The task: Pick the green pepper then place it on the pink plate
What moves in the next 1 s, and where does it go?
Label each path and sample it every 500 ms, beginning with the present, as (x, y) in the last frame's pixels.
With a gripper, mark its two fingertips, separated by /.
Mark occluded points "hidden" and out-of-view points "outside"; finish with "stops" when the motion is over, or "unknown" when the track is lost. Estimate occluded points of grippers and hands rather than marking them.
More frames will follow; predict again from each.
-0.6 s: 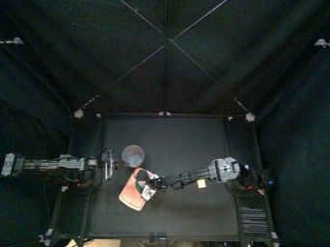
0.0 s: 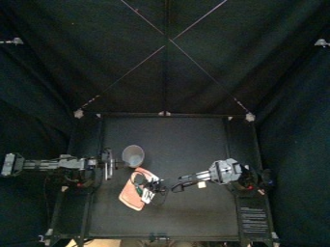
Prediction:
right gripper: (135, 186)/(141, 177) (139, 181)/(143, 170) (154, 186)/(154, 175)

